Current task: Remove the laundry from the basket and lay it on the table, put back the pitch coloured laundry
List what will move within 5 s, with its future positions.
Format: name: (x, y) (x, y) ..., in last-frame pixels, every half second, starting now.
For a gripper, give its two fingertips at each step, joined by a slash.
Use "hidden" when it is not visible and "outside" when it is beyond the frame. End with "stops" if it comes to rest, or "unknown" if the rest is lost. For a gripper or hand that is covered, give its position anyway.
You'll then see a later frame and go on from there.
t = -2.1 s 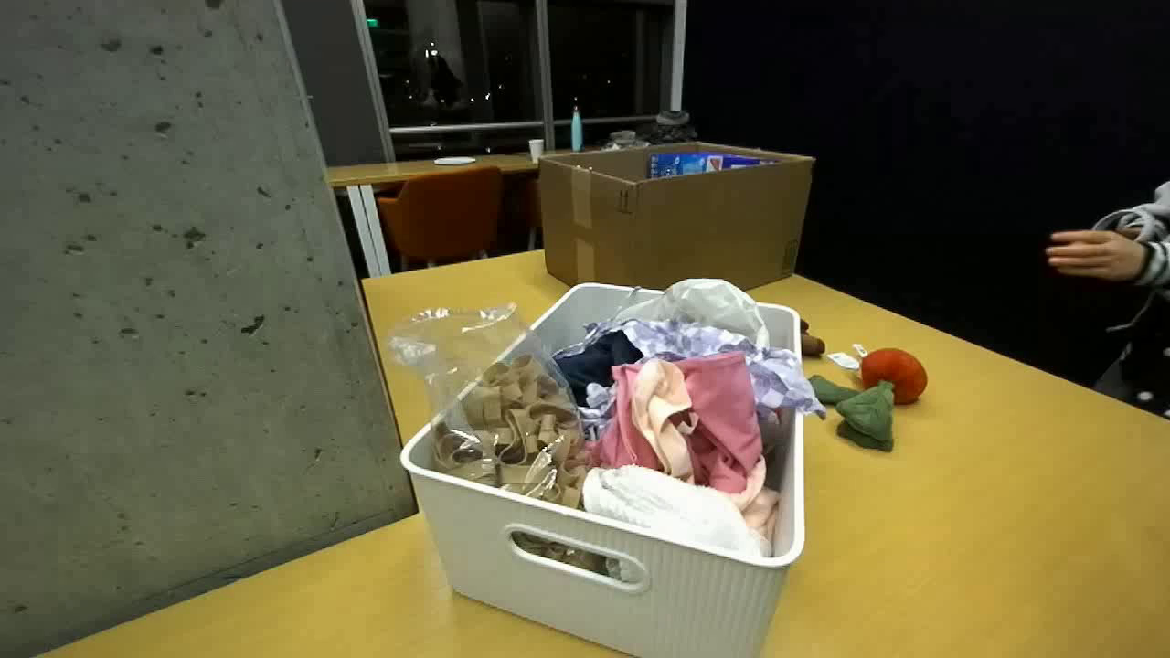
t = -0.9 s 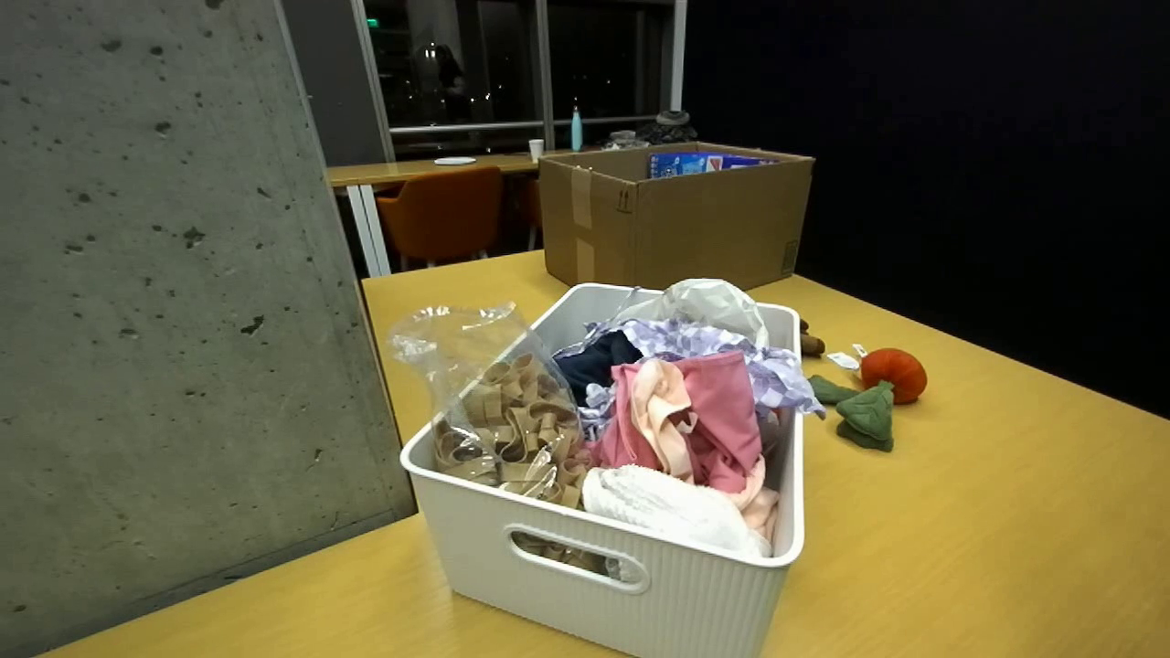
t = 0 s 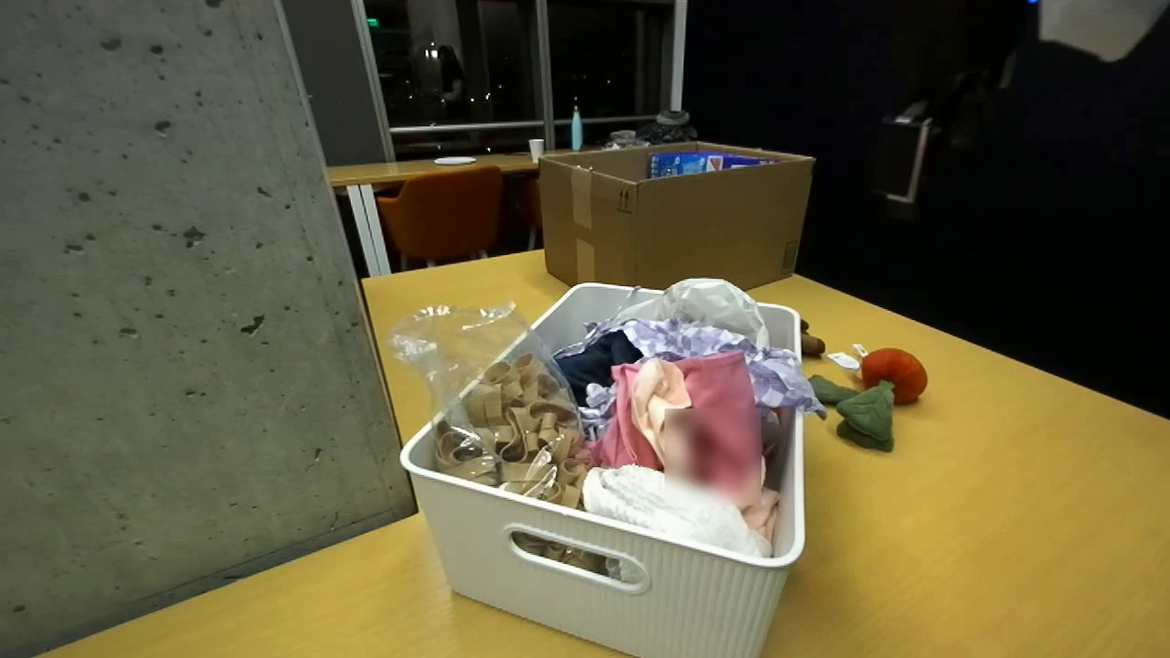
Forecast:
pink cloth: (687, 424) (687, 424) (688, 427) (691, 438) (698, 441) (701, 427) (762, 367) (912, 269) (970, 305) (907, 516) (903, 530)
peach printed shirt: (695, 457) (695, 457) (696, 462) (701, 479) (708, 485) (714, 474) (747, 439) (814, 392) (861, 395) (847, 458) (846, 462)
white plastic basket: (611, 472) (611, 472) (611, 472) (611, 472) (611, 472) (611, 472) (611, 472) (619, 474) (638, 479) stops
purple checked cloth: (704, 378) (704, 378) (704, 380) (704, 386) (704, 387) (700, 386) (679, 382) (682, 378) (717, 376) (730, 382) (731, 382)
clear bag of tan straps: (499, 420) (499, 420) (499, 420) (499, 420) (501, 419) (502, 418) (508, 417) (533, 418) (569, 421) stops
white towel: (671, 515) (671, 515) (672, 516) (674, 517) (678, 514) (674, 518) (673, 513) (681, 511) (698, 517) stops
gripper: (961, 144)/(909, 209) (732, 231)/(682, 288) (701, 326)/(648, 385) (691, 388)/(633, 446) (683, 421)/(654, 446) (691, 415)/(682, 421) (772, 336)/(760, 341) (955, 208)/(940, 213) (1036, 194)/(991, 206) (1099, 179)/(989, 209) (1061, 128)/(955, 153)

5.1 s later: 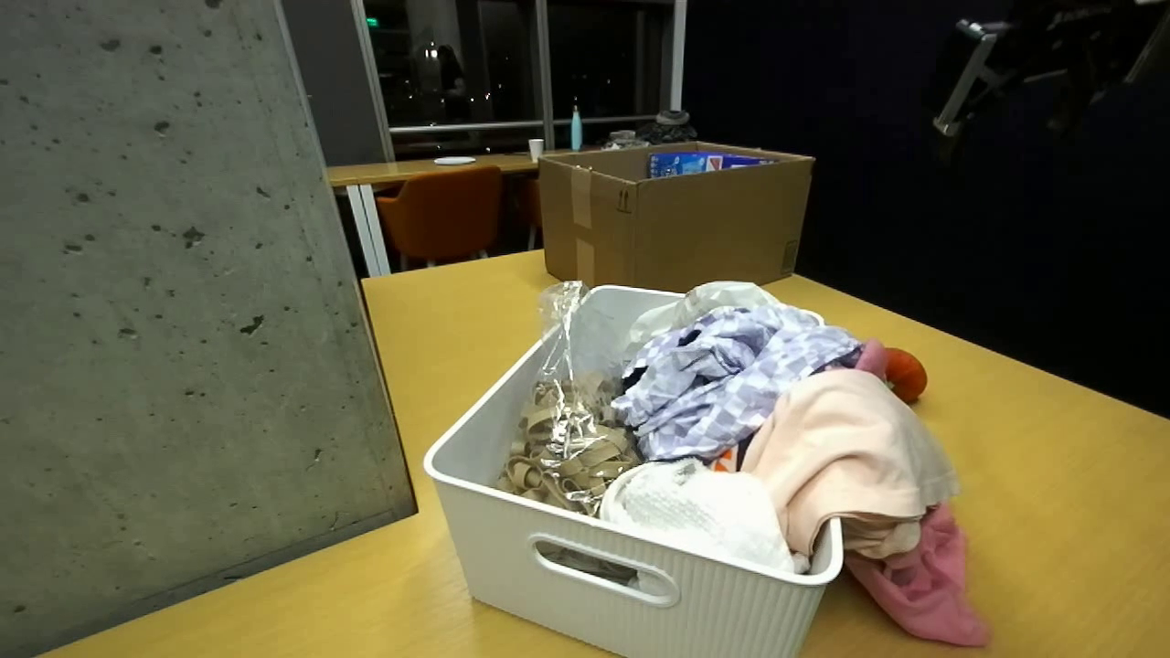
pink cloth: (903, 530) (903, 530) (903, 530) (903, 530) (903, 530) (903, 530) (904, 530) (905, 531) (907, 532) (916, 535) (927, 538)
peach printed shirt: (846, 462) (846, 462) (846, 462) (846, 462) (846, 462) (846, 462) (847, 463) (850, 465) (853, 468) (870, 446) (888, 422)
gripper: (1052, 129)/(949, 154) (1038, 151)/(938, 175) (968, 241)/(854, 252) (910, 310)/(804, 307) (829, 340)/(733, 336) (788, 408)/(681, 400) (827, 465)/(710, 458) (868, 466)/(750, 460) (895, 447)/(811, 441) (863, 426)/(844, 424) (885, 397)/(881, 397)

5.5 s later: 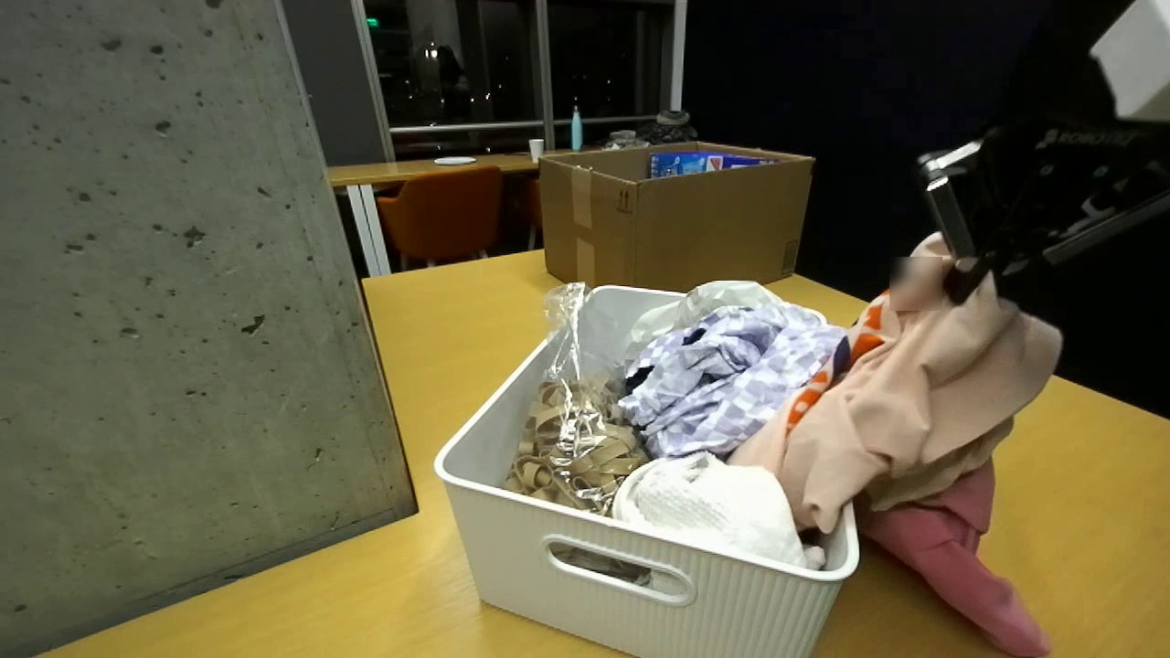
peach printed shirt: (905, 398) (969, 354) (1065, 369) (1124, 313) (1035, 252) (950, 273) (887, 309) (862, 351) (859, 371) stops
purple checked cloth: (735, 380) (737, 382) (746, 389) (755, 395) stops
gripper: (961, 295)/(956, 295) (1066, 191)/(1060, 191) outside outside (1087, 110)/(1083, 111) (988, 164)/(985, 165) (880, 215)/(878, 216) (839, 248)/(813, 259) (887, 252)/(826, 276) (930, 213)/(867, 229) (927, 249)/(866, 261)

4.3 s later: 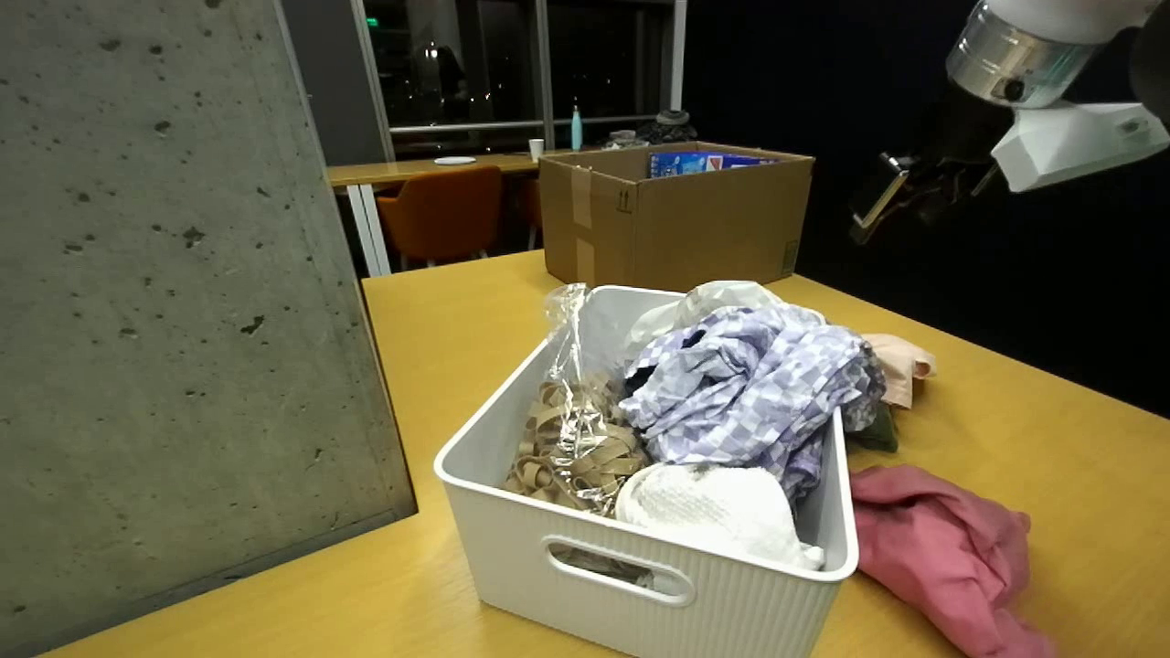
gripper: (919, 220)/(856, 239) (929, 230)/(868, 243) (917, 283)/(857, 294) (917, 323)/(859, 333) (913, 322)/(858, 332) (887, 339)/(834, 350) (877, 368)/(826, 379) (859, 393)/(837, 398) (910, 425)/(910, 425) (1000, 406)/(999, 406) (1050, 329)/(1005, 327)

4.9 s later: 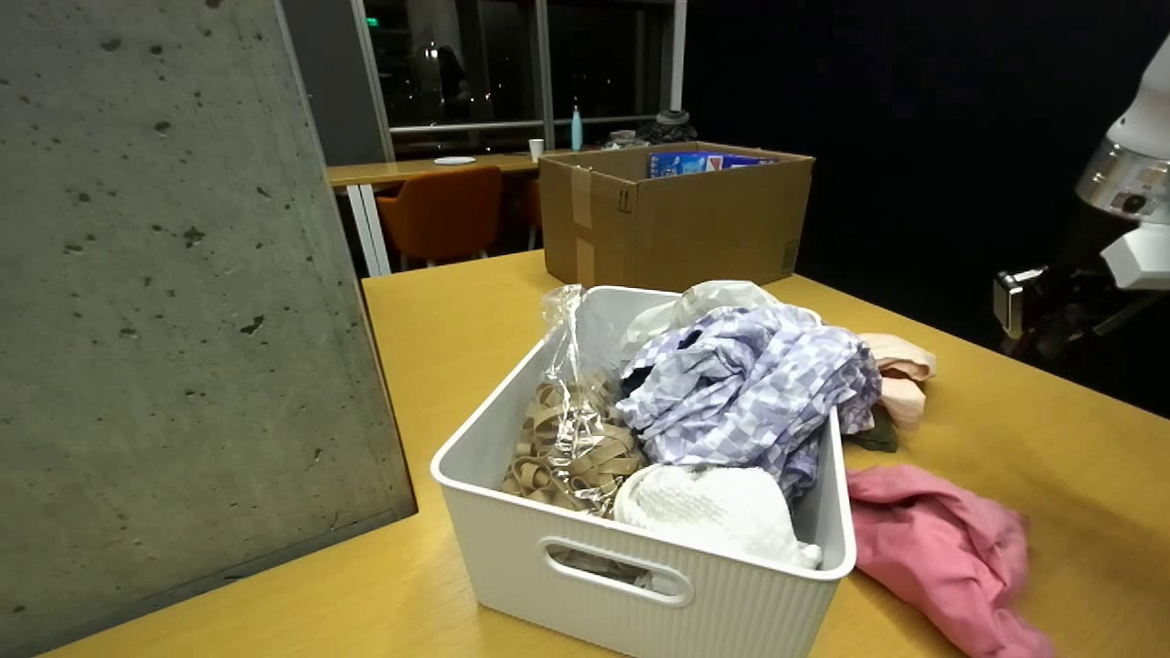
peach printed shirt: (868, 380) (868, 380) (868, 380) (868, 380) (868, 382) (864, 376) (861, 379) (866, 380) (898, 372) (962, 311) (1011, 169)
orange plush vegetable with green leaves: (874, 395) (874, 395) (874, 395) (874, 395) (874, 395) (877, 398) (880, 401) (891, 400) (941, 383) (1034, 303) (1104, 136)
gripper: (1042, 352)/(1010, 351) (1050, 276)/(977, 268) (966, 288)/(901, 269) (912, 333)/(850, 310) (913, 392)/(850, 371) (899, 380)/(838, 362) (875, 392)/(835, 381) (855, 389)/(845, 386) (897, 374)/(887, 371) (1025, 299)/(1012, 297) (1108, 110)/(1093, 109)

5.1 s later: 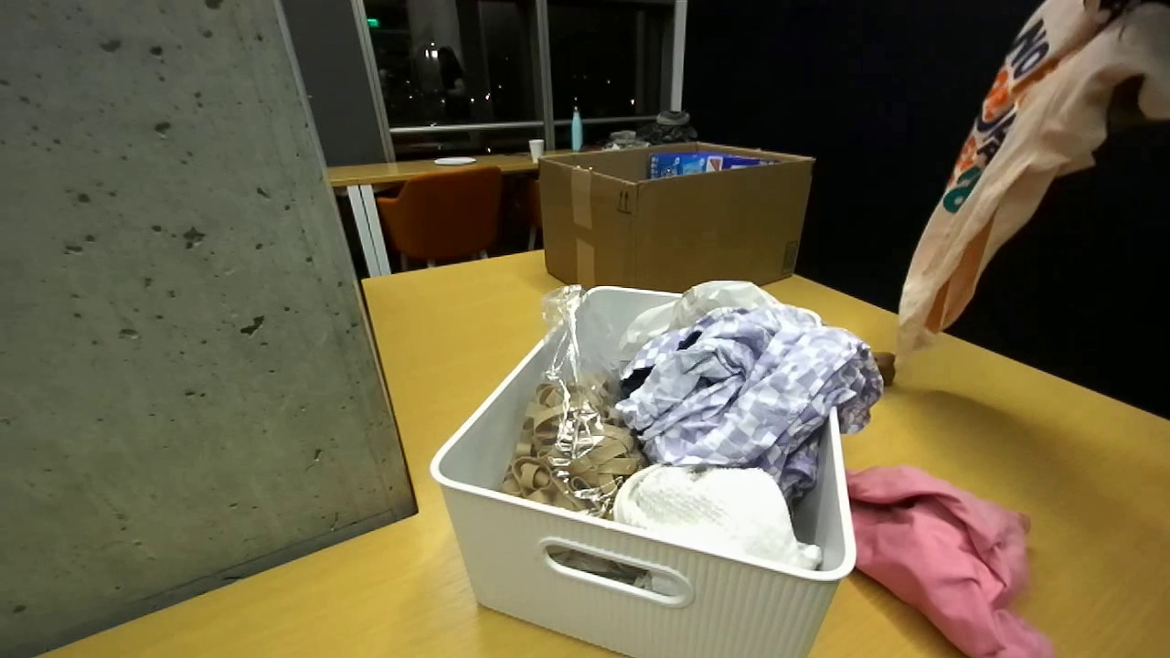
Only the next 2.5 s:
peach printed shirt: (1024, 132) (848, 104) (769, 152) (738, 238) (729, 280) (731, 300)
orange plush vegetable with green leaves: (1122, 91) (953, 48) (867, 115) (823, 238) (805, 290) (800, 306)
gripper: (1113, 44)/(1098, 43) outside (747, 84)/(736, 81) (739, 214)/(729, 212) (771, 270)/(748, 267) (809, 256)/(749, 249)

